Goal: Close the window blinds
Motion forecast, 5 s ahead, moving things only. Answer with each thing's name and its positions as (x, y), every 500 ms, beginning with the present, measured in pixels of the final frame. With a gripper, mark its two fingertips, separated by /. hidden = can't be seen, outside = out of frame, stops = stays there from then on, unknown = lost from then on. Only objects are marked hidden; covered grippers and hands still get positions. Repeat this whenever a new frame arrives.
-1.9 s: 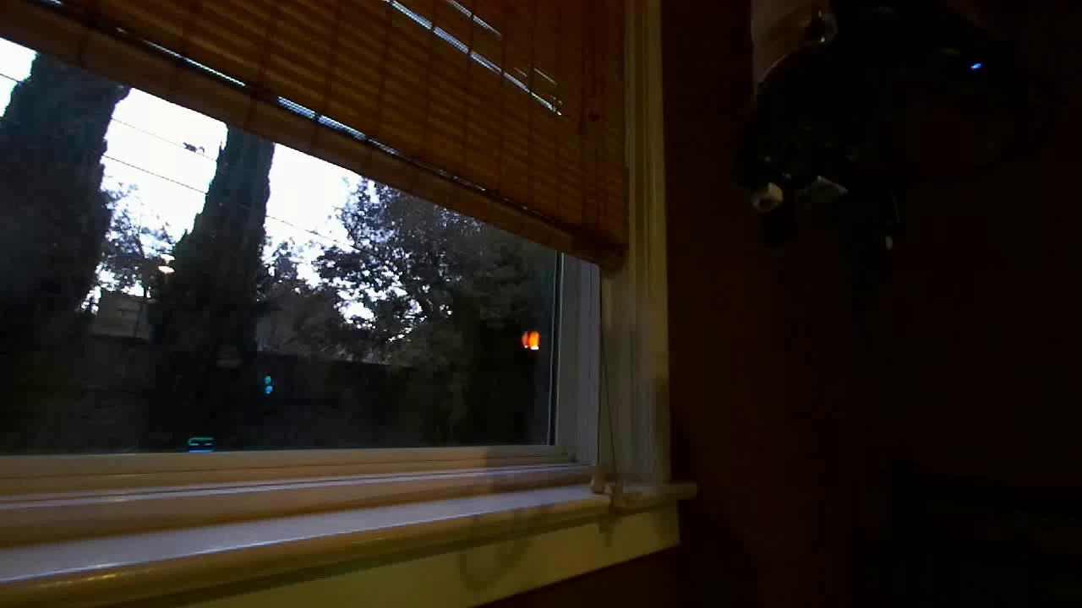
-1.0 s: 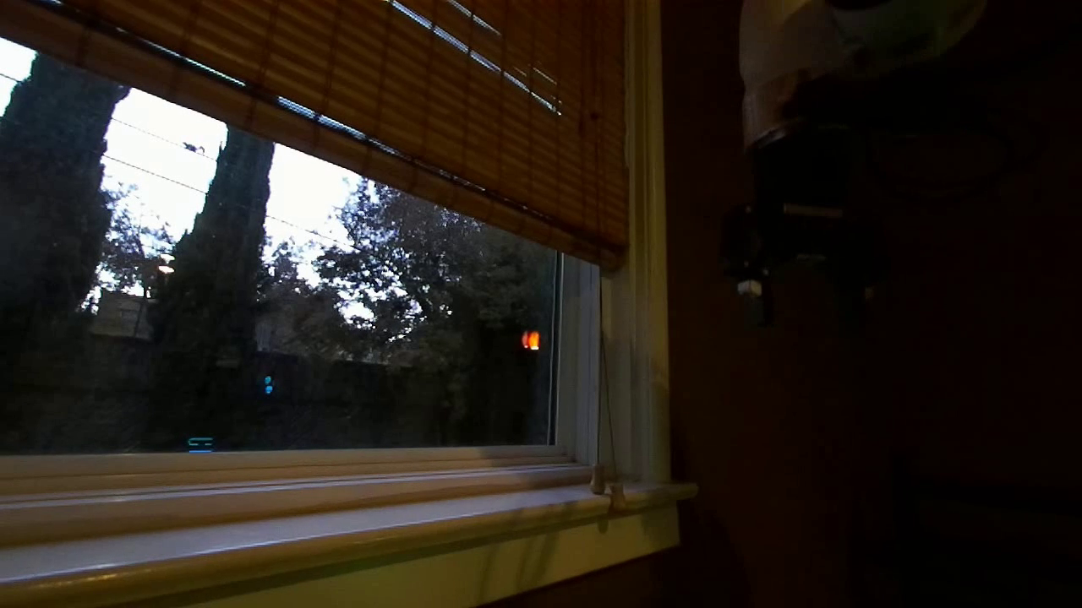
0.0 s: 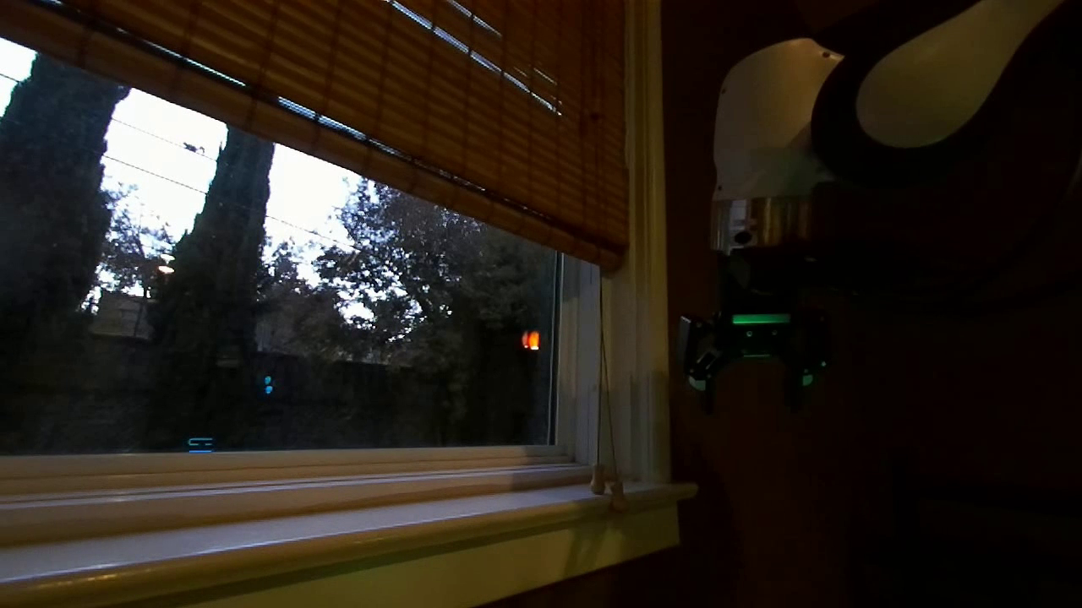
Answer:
pull cord with wooden tassels: (607, 483) (607, 483) (607, 483) (606, 482) (599, 479) (592, 475) (534, 456) (394, 435) (259, 423) (114, 374) (42, 352)
gripper: (788, 407)/(709, 411) (733, 409)/(656, 401) (705, 415)/(633, 408) (667, 415)/(600, 409) (627, 426)/(592, 423) (598, 428)/(597, 428) (533, 395)/(530, 395) (399, 363)/(396, 361) (276, 343)/(273, 341) (152, 287)/(148, 285) (77, 276)/(73, 273)

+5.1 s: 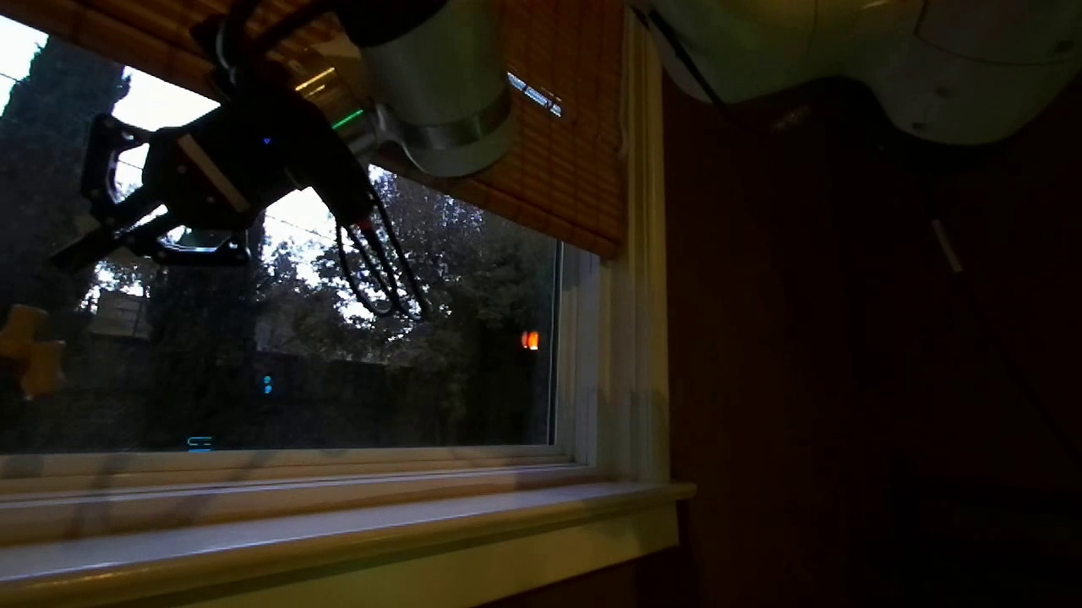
bamboo window blind: (404, 88) (407, 86) (396, 98) (343, 133) (321, 184) (311, 227) (306, 257) stops
pull cord with wooden tassels: (29, 348) (35, 343) (59, 88) (69, 64) (206, 59) (321, 37) (398, 39) (482, 101) (585, 152) (608, 165) (602, 165)
gripper: (60, 269)/(56, 265) (57, 259)/(52, 256) (5, 118)/outside outside outside outside outside (487, 61)/(485, 59) (586, 106)/(584, 106) (676, 135)/(666, 134) (714, 155)/(659, 151)

